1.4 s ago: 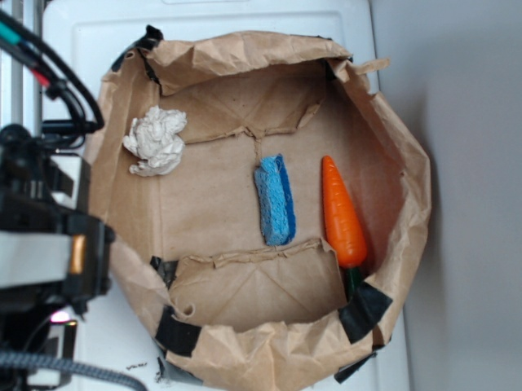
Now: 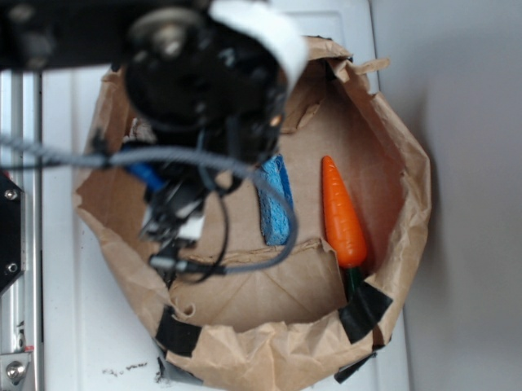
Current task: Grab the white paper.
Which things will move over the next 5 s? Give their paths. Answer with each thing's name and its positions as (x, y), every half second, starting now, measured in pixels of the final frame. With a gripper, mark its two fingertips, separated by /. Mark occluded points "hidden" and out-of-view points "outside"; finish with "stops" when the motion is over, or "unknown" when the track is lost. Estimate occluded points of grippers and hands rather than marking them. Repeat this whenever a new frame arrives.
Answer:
crumpled white paper: (155, 141) (155, 141) (155, 141) (155, 141) (155, 141) (155, 143) (147, 140) (174, 146) (178, 151) (176, 168) (175, 174)
black robot gripper: (179, 216)/(200, 134) (188, 196)/(209, 117) (204, 186)/(222, 110) (226, 204)/(244, 130) (204, 189)/(222, 122) (182, 186)/(195, 126) (170, 185)/(188, 118) (160, 168)/(184, 105) (147, 173)/(165, 110) (152, 187)/(172, 120) (175, 187)/(196, 126)

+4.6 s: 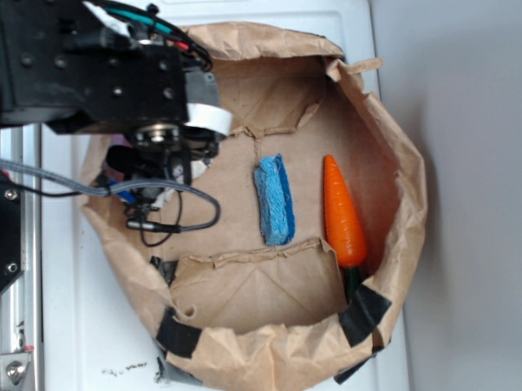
crumpled white paper: (175, 171) (175, 174) (175, 174) (175, 174) (175, 174) (172, 174) (157, 171) (162, 166) (163, 172) (165, 172) (165, 143)
black robot gripper: (153, 190)/(173, 122) (180, 184)/(203, 122) (209, 165)/(237, 102) (230, 166)/(263, 101) (229, 181)/(255, 115) (220, 196)/(239, 129) (178, 208)/(193, 143) (171, 203)/(192, 140) (175, 207)/(189, 147) (181, 202)/(193, 153) (186, 171)/(201, 122)

